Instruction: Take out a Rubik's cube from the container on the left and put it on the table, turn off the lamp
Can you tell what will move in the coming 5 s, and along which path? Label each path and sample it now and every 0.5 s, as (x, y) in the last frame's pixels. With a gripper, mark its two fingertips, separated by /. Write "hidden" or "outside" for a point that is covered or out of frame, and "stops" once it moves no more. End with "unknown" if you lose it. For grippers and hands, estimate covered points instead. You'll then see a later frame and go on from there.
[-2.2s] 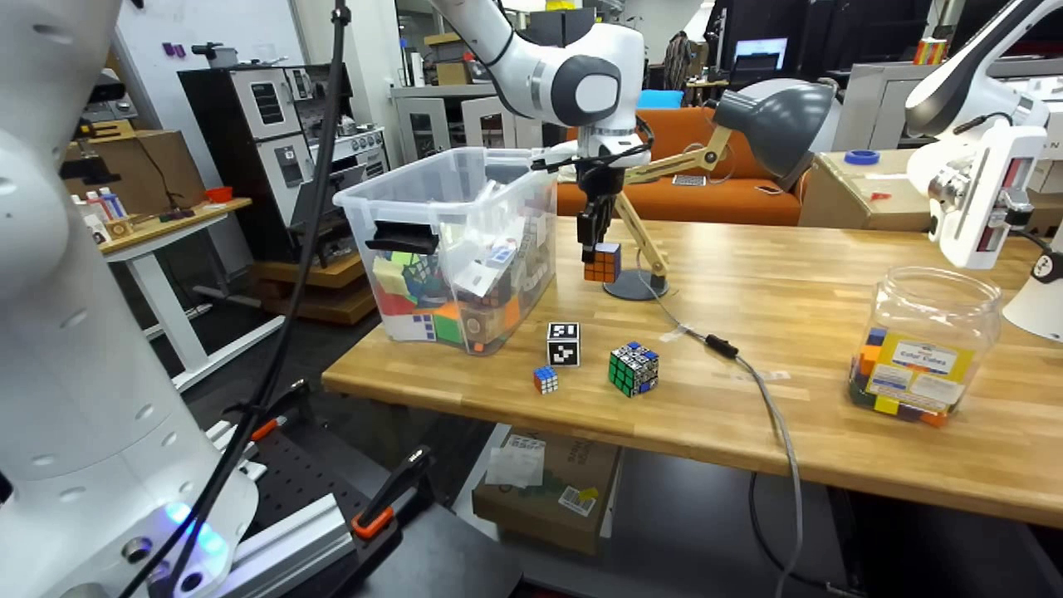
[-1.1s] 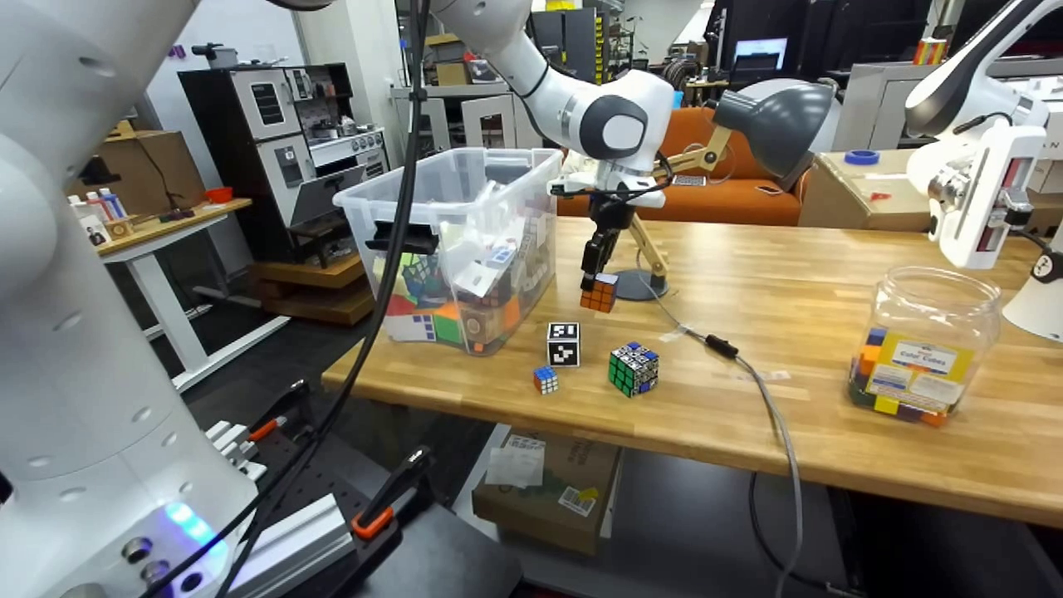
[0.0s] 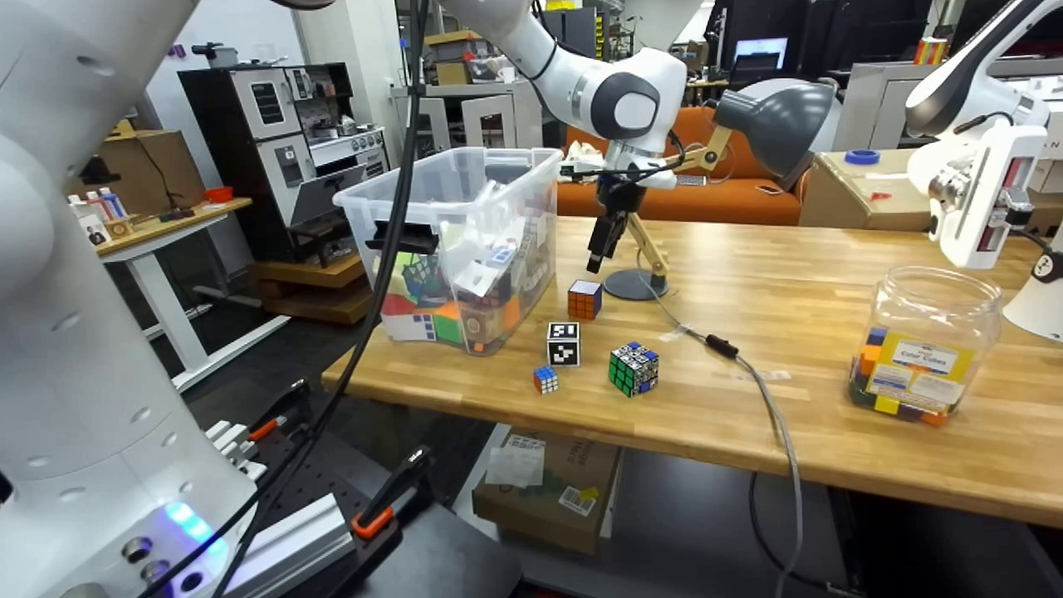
gripper: (593, 273)/(605, 259) (636, 239)/(654, 223) (626, 230)/(649, 215) (627, 221)/(651, 208) (648, 237)/(659, 231) (672, 243)/(673, 243) (698, 279)/(698, 278) (705, 277)/(705, 277) (705, 279)/(705, 278) (710, 305)/(710, 305) (715, 310)/(715, 310)

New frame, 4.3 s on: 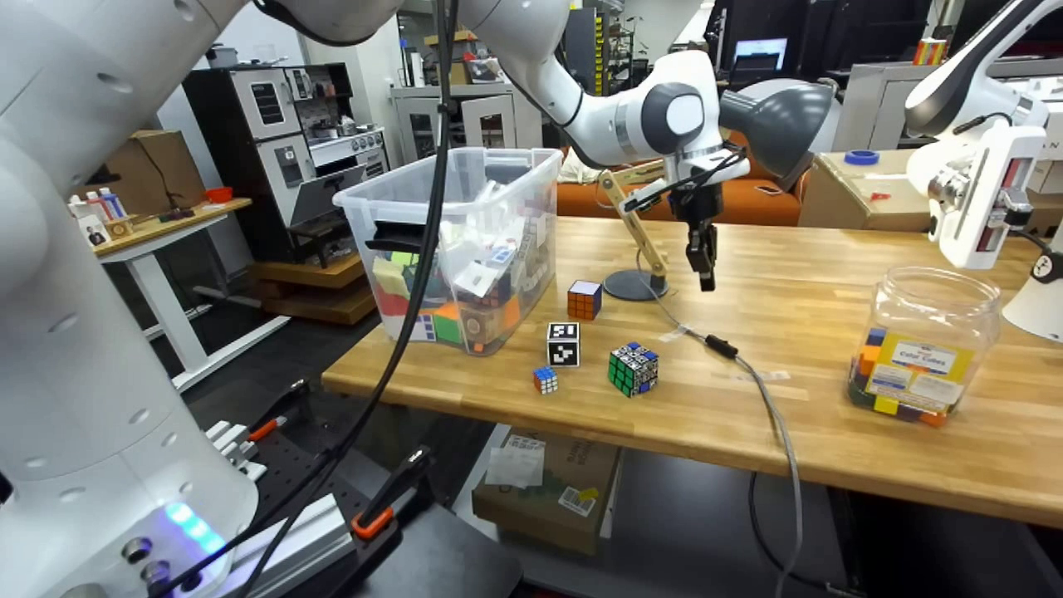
gripper: (709, 289)/(709, 289) (715, 311)/(715, 311) (714, 310)/(714, 310) (712, 313)/(712, 313) (713, 326)/(713, 326) (713, 326)/(713, 326) (720, 324)/(720, 324) (719, 335)/(719, 335) (727, 338)/(727, 338) stops

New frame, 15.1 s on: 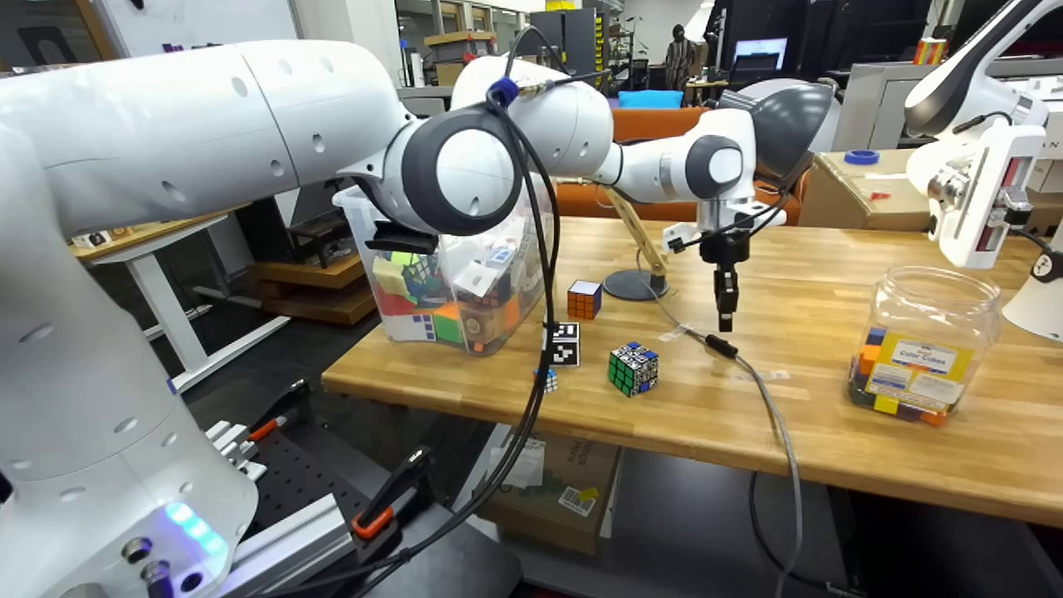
gripper: (726, 331)/(726, 331) (727, 338)/(727, 338) (728, 341)/(728, 341) (731, 339)/(731, 338) (731, 343)/(731, 343) (733, 340)/(733, 340) (739, 315)/(739, 315) (736, 312)/(736, 312) (734, 307)/(734, 307) (737, 300)/(737, 300) (736, 284)/(736, 284)

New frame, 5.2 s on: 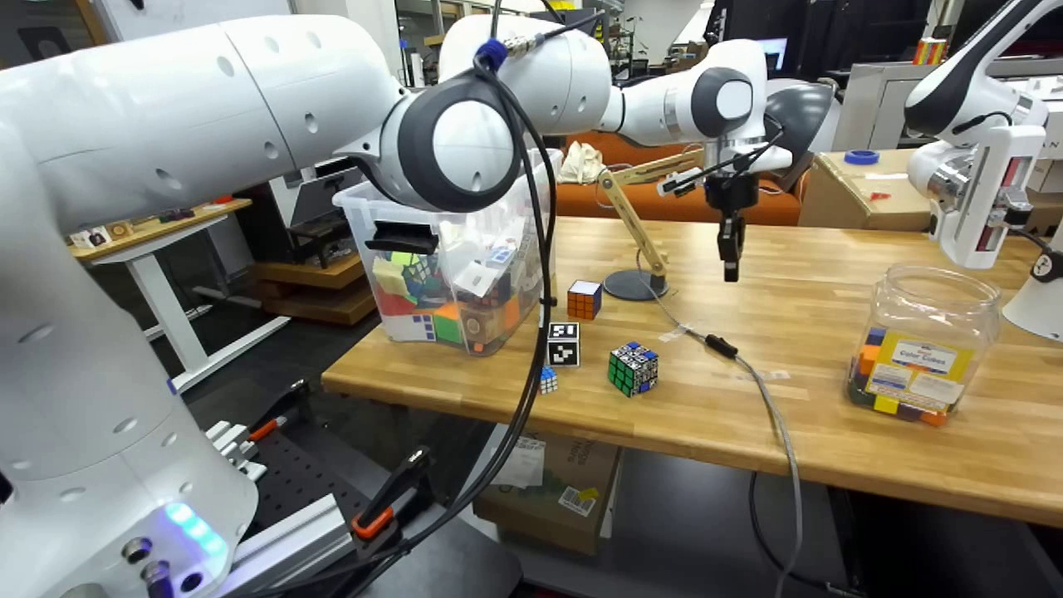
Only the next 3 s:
gripper: (732, 281)/(732, 281) (723, 263)/(723, 263) (722, 260)/(722, 260) (724, 264)/(724, 264) (719, 260)/(719, 260) (715, 256)/(715, 256) (710, 259)/(720, 256)

